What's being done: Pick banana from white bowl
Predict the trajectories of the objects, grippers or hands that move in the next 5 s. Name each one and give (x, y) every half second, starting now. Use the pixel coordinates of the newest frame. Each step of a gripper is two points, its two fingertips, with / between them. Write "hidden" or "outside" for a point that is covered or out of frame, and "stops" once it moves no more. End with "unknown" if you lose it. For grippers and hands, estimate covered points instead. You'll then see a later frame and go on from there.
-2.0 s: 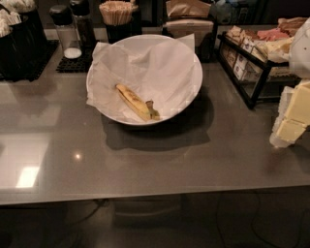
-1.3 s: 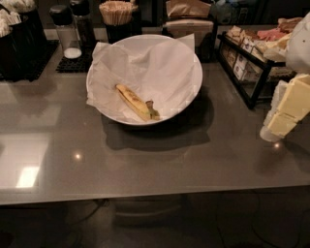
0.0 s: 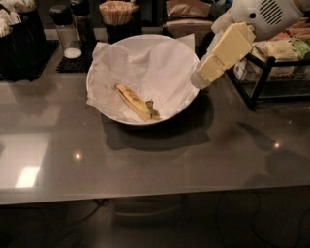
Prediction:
robot gripper: (199, 85)/(195, 79) (152, 74)/(149, 70) (134, 72)/(133, 67) (111, 73)/(112, 68) (106, 73)/(113, 65) (103, 75)/(133, 55) (92, 87)/(141, 55) (92, 97)/(142, 66) (96, 102)/(146, 72) (104, 103)/(146, 78) (121, 101)/(142, 88)

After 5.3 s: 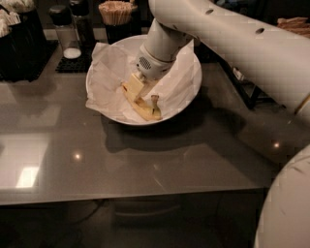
yellow banana: (141, 105) (147, 106) (153, 106) (149, 105) (145, 105) (146, 105) (146, 105) (147, 104) (151, 99) (154, 95) (155, 93)
robot gripper: (133, 99)/(139, 95) (138, 98)/(143, 94) (143, 96)/(147, 94) (131, 101)/(152, 92) (118, 106)/(158, 91) (126, 106)/(153, 94) (135, 106)/(147, 99) (136, 104)/(148, 98) (140, 100)/(151, 94) (143, 92)/(153, 86) (145, 88)/(155, 82)

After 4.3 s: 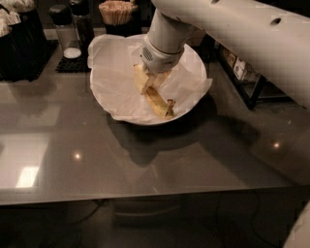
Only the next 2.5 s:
yellow banana: (154, 95) (155, 94) (155, 90) (155, 84) (155, 80) (156, 80)
robot gripper: (142, 93)/(153, 87) (144, 89)/(154, 84) (147, 81)/(156, 76) (149, 71)/(157, 66) (150, 66)/(158, 62) (156, 65)/(161, 60)

